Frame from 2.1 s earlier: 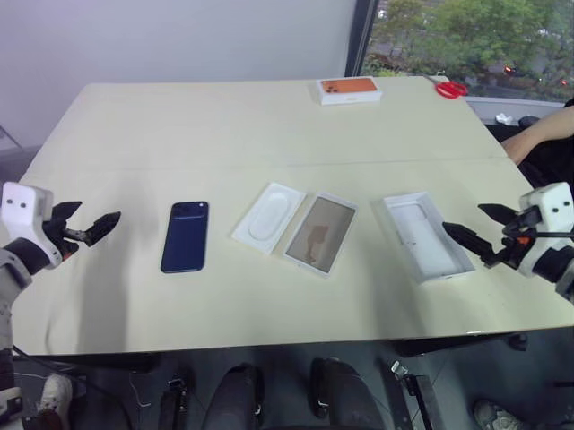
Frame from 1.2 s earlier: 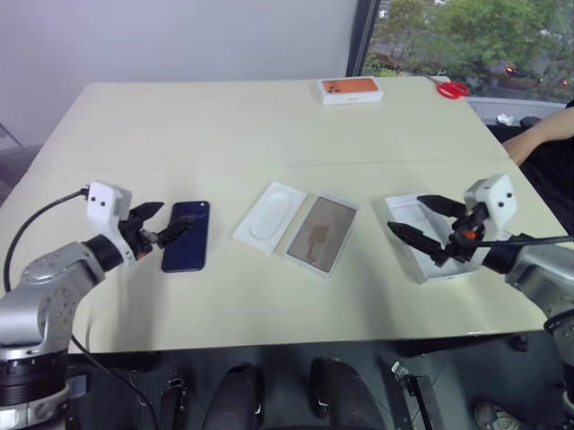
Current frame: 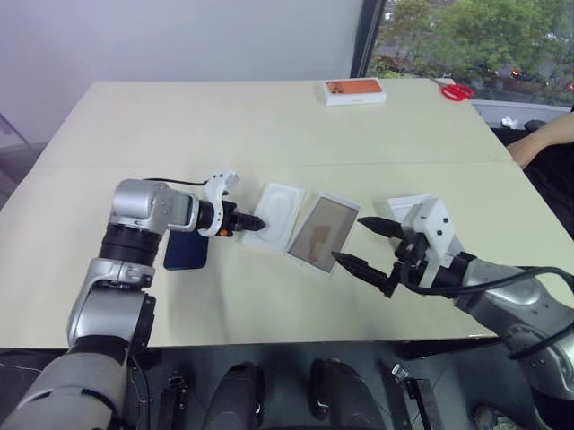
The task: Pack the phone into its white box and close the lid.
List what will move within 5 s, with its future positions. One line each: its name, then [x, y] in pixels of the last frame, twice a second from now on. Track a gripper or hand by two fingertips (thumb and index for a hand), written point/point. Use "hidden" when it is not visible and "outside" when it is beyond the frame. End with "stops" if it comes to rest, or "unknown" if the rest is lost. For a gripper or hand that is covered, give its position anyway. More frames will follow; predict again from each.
white molded insert tray: [274, 217] [271, 206] [288, 207] [307, 218] [326, 230] stops
left gripper: [265, 225]/[261, 226] [254, 211]/[252, 212] [270, 212]/[268, 213] [290, 222]/[287, 223] [309, 232]/[307, 233] [301, 220]/[300, 223] [241, 192]/[258, 209] [248, 236]/[255, 266] [252, 241]/[261, 270] [240, 235]/[250, 262] [240, 236]/[250, 263]
right gripper: [357, 219]/[331, 253] [357, 221]/[331, 254] [370, 221]/[343, 253] [383, 220]/[356, 251] [396, 219]/[368, 249] [381, 216]/[358, 242] [337, 216]/[337, 219] [334, 215]/[334, 218] [325, 215]/[325, 218] [301, 252]/[300, 255] [311, 252]/[310, 255]
human hand: [504, 153]/[514, 170] [504, 153]/[514, 170] [505, 154]/[515, 171] [505, 154]/[516, 172] [506, 155]/[517, 172] [506, 154]/[517, 173] [505, 150]/[515, 168] [484, 120]/[488, 133] [465, 105]/[461, 112] [471, 120]/[472, 130] [469, 113]/[469, 123]

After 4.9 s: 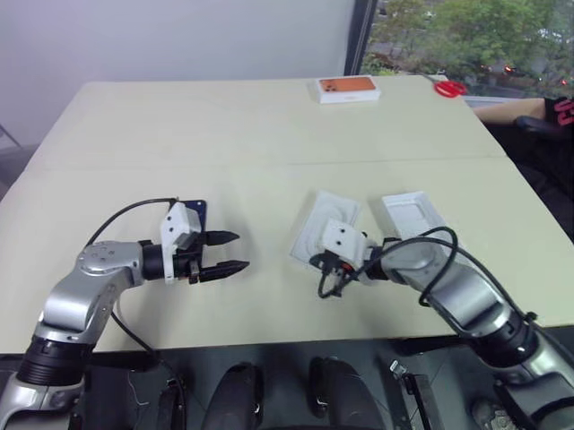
white molded insert tray: [325, 231] [324, 238] [321, 240] [326, 263] [326, 263] [326, 263] [326, 263] [326, 263] [326, 263] [329, 264] [334, 266]
white box base: [325, 233] [324, 240] [321, 242] [326, 265] [326, 265] [326, 265] [326, 265] [326, 265] [326, 265] [328, 265] [333, 266]
dark blue phone: [186, 236] [186, 236] [186, 236] [186, 236] [186, 236] [186, 236] [196, 235] [207, 234] [213, 233] [225, 228] [248, 228]
left gripper: [239, 236]/[249, 263] [240, 235]/[250, 261] [241, 236]/[251, 262] [239, 234]/[250, 260] [234, 231]/[245, 256] [161, 204]/[186, 209] [184, 217]/[191, 220] [206, 229]/[197, 232] [217, 232]/[201, 236] [221, 243]/[217, 245] [246, 247]/[242, 249]
right gripper: [310, 259]/[309, 262] [314, 227]/[313, 229] [303, 246]/[302, 249] [318, 286]/[317, 288] [322, 247]/[321, 250] [285, 221]/[284, 224] [260, 231]/[259, 234] [234, 241]/[234, 243] [225, 244]/[225, 246] [242, 233]/[242, 236] [285, 208]/[284, 210]
human hand: [468, 115]/[466, 124] [470, 107]/[481, 118] [535, 150]/[533, 160] [492, 143]/[500, 160] [491, 141]/[497, 157] [488, 141]/[494, 156] [491, 144]/[498, 159] [495, 147]/[502, 163] [495, 148]/[503, 163] [494, 146]/[502, 161] [501, 144]/[508, 161]

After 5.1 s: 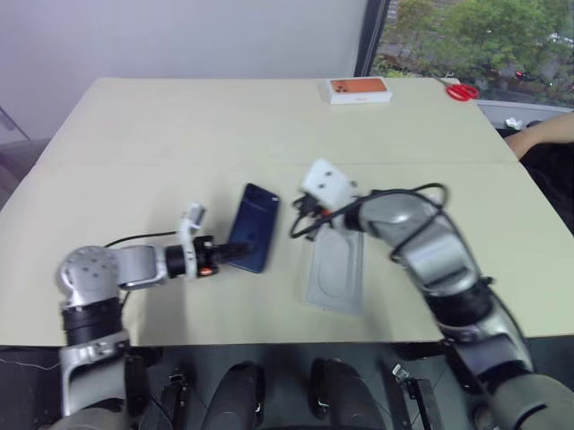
white box base: [334, 266] [334, 266] [334, 266] [334, 266] [334, 266] [334, 266] [334, 266] [334, 266] [337, 260] [340, 256] [340, 256]
dark blue phone: [253, 228] [324, 232] [336, 247] [333, 255] [334, 265] [334, 265] [334, 265] [334, 265] [337, 260] [340, 255] [340, 255]
left gripper: [251, 248]/[248, 250] [328, 252]/[323, 255] [339, 265]/[335, 267] [358, 263]/[337, 264] [305, 263]/[299, 265] [238, 217]/[257, 245] [261, 243]/[271, 262] [284, 268]/[284, 271] [304, 266]/[304, 268] [307, 259]/[307, 262] [291, 248]/[291, 251]
right gripper: [293, 202]/[292, 205] [372, 218]/[371, 220] [402, 228]/[401, 231] [401, 225]/[400, 228] [394, 222]/[393, 225] [351, 234]/[350, 236] [358, 254]/[357, 257] [374, 264]/[373, 267] [365, 257]/[365, 259] [370, 243]/[369, 250] [387, 227]/[384, 246]

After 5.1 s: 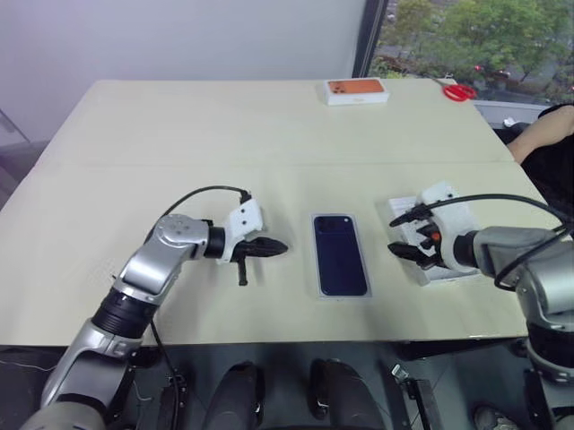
white box lid with blue phone picture: [432, 238] [430, 236] [373, 230] [280, 221] [297, 237] [317, 244] [320, 244] [329, 244] [337, 249] [341, 252] [342, 252]
left gripper: [288, 246]/[288, 249] [289, 261]/[289, 264] [275, 245]/[275, 248] [251, 210]/[251, 212] [281, 223]/[281, 225] [316, 236]/[316, 239] [272, 228]/[272, 231] [297, 246]/[297, 248] [307, 256]/[307, 259] [311, 262]/[311, 265] [312, 261]/[312, 264]
right gripper: [390, 224]/[387, 245] [401, 238]/[398, 251] [356, 236]/[357, 241] [271, 220]/[280, 225] [308, 223]/[311, 224] [355, 217]/[350, 213] [376, 226]/[374, 229] [361, 247]/[360, 249] [361, 257]/[361, 259] stops
human hand: [505, 150]/[513, 166] [499, 145]/[506, 161] [495, 143]/[501, 159] [491, 142]/[497, 158] [491, 142]/[497, 158] [491, 142]/[497, 158] [494, 142]/[501, 159] stops

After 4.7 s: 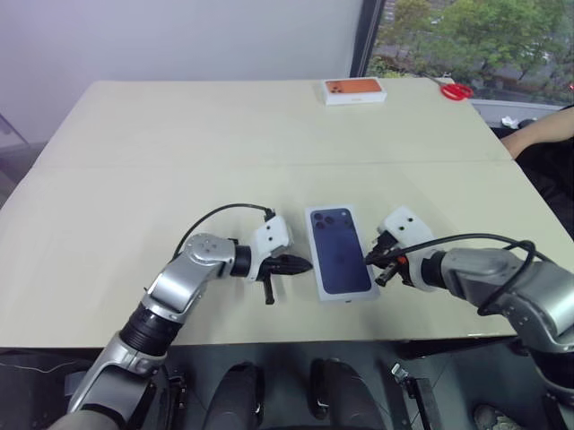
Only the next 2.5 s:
left gripper: [312, 264]/[312, 267] [312, 259]/[312, 262] [312, 260]/[312, 262] [326, 219]/[326, 222] [305, 227]/[305, 230] [221, 214]/[221, 217]
right gripper: [365, 259]/[364, 262] [363, 257]/[362, 260] [370, 267]/[370, 270] [367, 273]/[366, 276] [368, 270]/[367, 272] [406, 216]/[405, 219]

